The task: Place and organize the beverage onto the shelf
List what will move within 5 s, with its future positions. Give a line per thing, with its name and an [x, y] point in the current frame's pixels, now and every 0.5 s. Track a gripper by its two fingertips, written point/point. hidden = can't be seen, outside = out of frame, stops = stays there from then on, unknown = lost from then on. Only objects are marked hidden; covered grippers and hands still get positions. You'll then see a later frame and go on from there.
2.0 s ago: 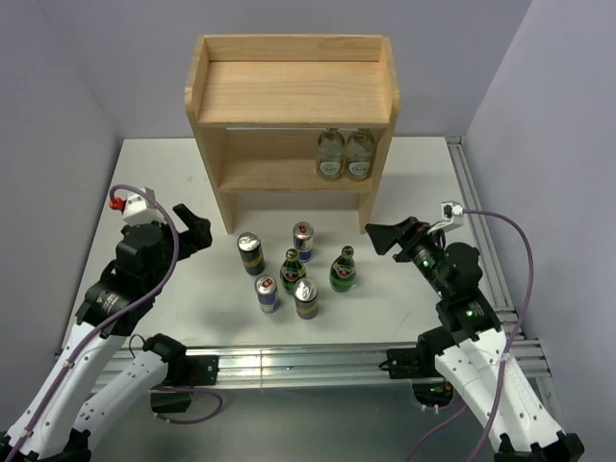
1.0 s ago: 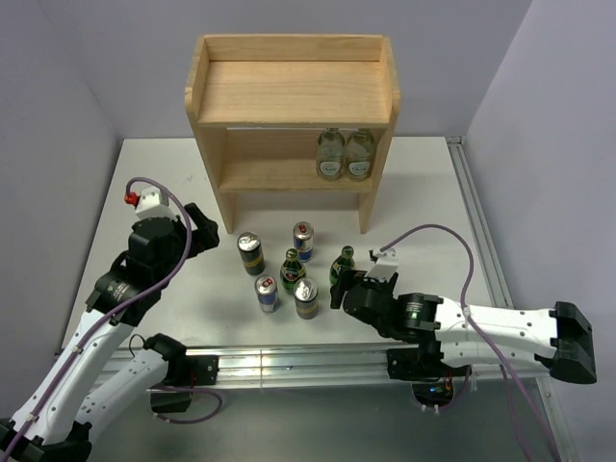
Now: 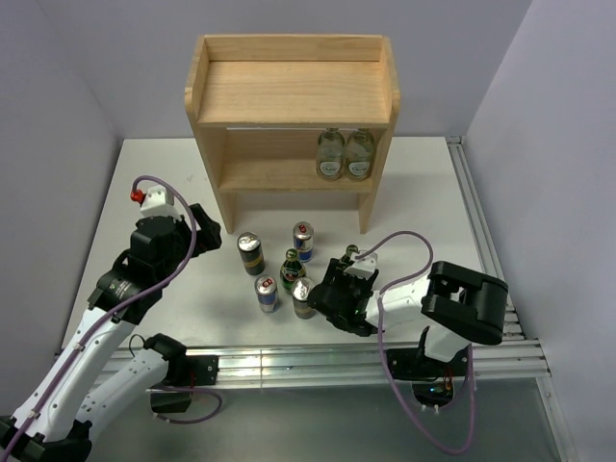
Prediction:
green Perrier bottle: [346, 269] [352, 213] [371, 78] [351, 66] [354, 65] stops
robot's right gripper: [336, 262]/[360, 269] [328, 242]/[357, 244] [338, 83]/[379, 88] [332, 74]/[369, 75] [335, 74]/[369, 79] [332, 83]/[372, 89] [336, 90]/[378, 95] [327, 152]/[366, 148] [307, 305]/[334, 289] [289, 304]/[317, 290] [288, 297]/[307, 288]

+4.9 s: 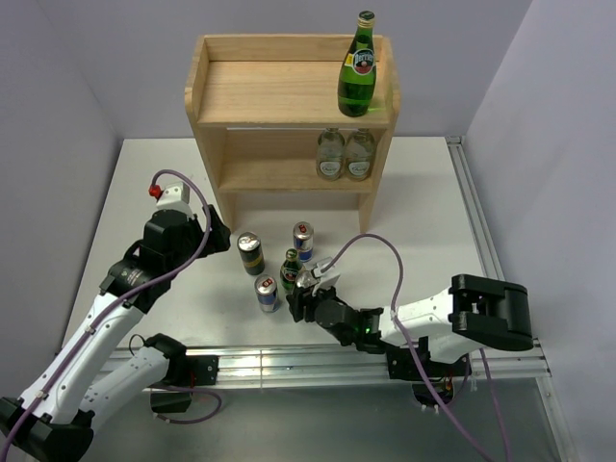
black and yellow can: [306, 292] [304, 275] [253, 196] [236, 165] [230, 165] [231, 163] [229, 156] stops
robot's left gripper: [195, 236]/[228, 230] [183, 234]/[217, 225] [151, 232]/[184, 214] stops
robot's right gripper: [287, 296]/[307, 287] [282, 278]/[304, 266] [238, 199]/[262, 188] [221, 168]/[245, 158] [218, 165]/[241, 157] [225, 156]/[249, 151] [218, 157]/[254, 151] [227, 171]/[262, 164] [211, 211]/[248, 197] [220, 250]/[253, 238] [226, 249]/[260, 240]

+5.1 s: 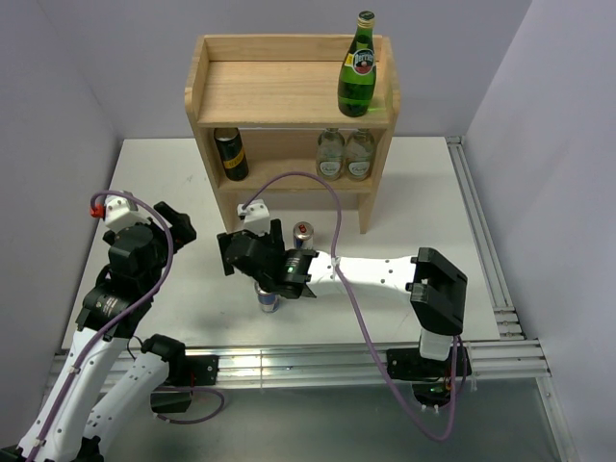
black and yellow can: hidden hidden hidden [251, 253] [258, 229] [264, 185] [268, 159] [260, 155] stops
robot's right gripper: [229, 253]/[263, 243] [228, 256]/[261, 245] [235, 251]/[267, 243] [237, 246]/[258, 241] [249, 232]/[271, 225] [252, 154]/[279, 150] [259, 153]/[284, 149] [248, 149]/[273, 146] [242, 147]/[278, 144] [243, 143]/[279, 141] [247, 139]/[282, 139]

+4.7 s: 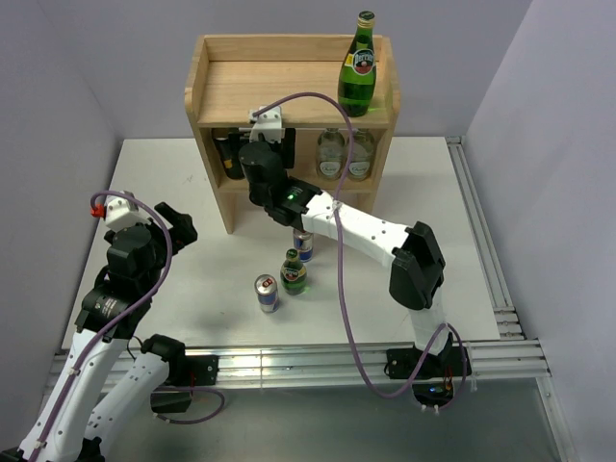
green Perrier bottle: [293, 273] [293, 273] [293, 273] [293, 273] [293, 273] [293, 273] [293, 273] [293, 272] [291, 257] [325, 144] [314, 89]
robot's right gripper: [245, 141]/[280, 140] [248, 138]/[283, 138] [244, 146]/[280, 144] [249, 163]/[285, 158] [256, 222]/[294, 211] [280, 286]/[313, 276] [280, 285]/[312, 279] [281, 278]/[306, 274] [288, 279]/[315, 271] [295, 141]/[334, 141] [284, 91]/[322, 89]

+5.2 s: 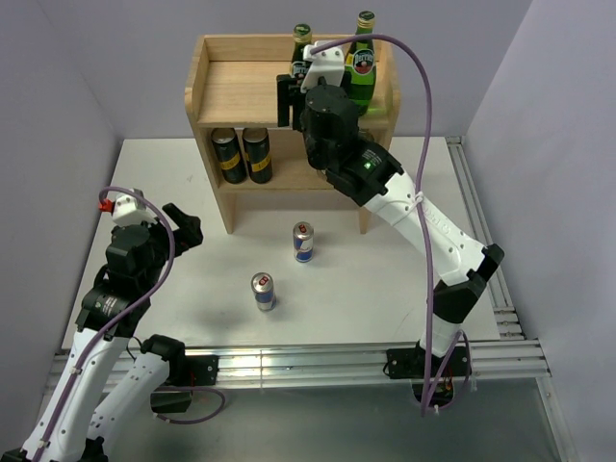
green Perrier bottle: [304, 78] [313, 73] stops
Red Bull can: [303, 242] [303, 242] [303, 242] [303, 242] [303, 242] [303, 242] [302, 242] [299, 240] [299, 240] [294, 204] [267, 125]
robot's left gripper: [164, 231]/[197, 218] [164, 231]/[197, 218] [164, 231]/[197, 218] [164, 231]/[197, 218] [166, 231]/[199, 219] [203, 246]/[233, 244] [228, 263]/[259, 260] [235, 282]/[268, 279] [242, 301]/[277, 300] [243, 290]/[277, 288] [252, 283]/[282, 280]
robot's right gripper: [287, 93]/[324, 91] [298, 87]/[333, 88] [292, 85]/[335, 88] [294, 119]/[337, 119] [289, 253]/[323, 244] [285, 255]/[317, 251] [286, 245]/[312, 243] [288, 242]/[306, 239] [289, 242]/[307, 239] [298, 228]/[318, 226] [259, 154]/[284, 149]

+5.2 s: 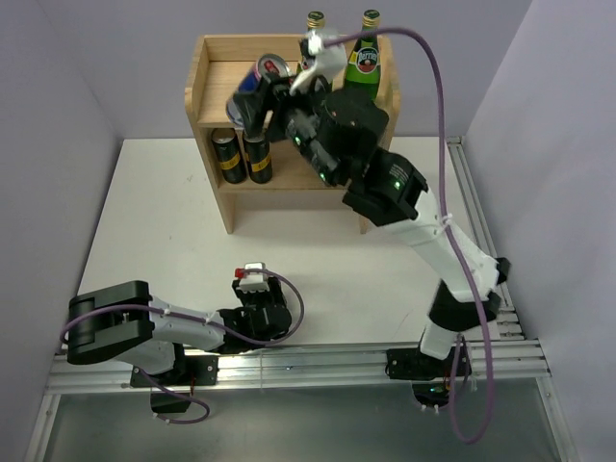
Red Bull can: [256, 91] [236, 102] [247, 93] [261, 81] [263, 68] stops
robot's left gripper: [258, 282]/[279, 280] [260, 280]/[280, 278] [263, 279]/[282, 277] [265, 279]/[283, 276] [268, 278]/[287, 275] [268, 278]/[287, 275] [271, 285]/[290, 283] [256, 243]/[279, 246] [202, 82]/[234, 81] [205, 54]/[234, 56] [200, 62]/[226, 62]
robot's right gripper: [235, 96]/[264, 91] [215, 106]/[242, 98] [237, 93]/[265, 86] [248, 84]/[278, 78] [244, 89]/[284, 82] [250, 114]/[288, 106] [242, 152]/[284, 140] [322, 178]/[363, 172] [348, 221]/[383, 219] [370, 227]/[402, 230] [369, 231]/[401, 233]

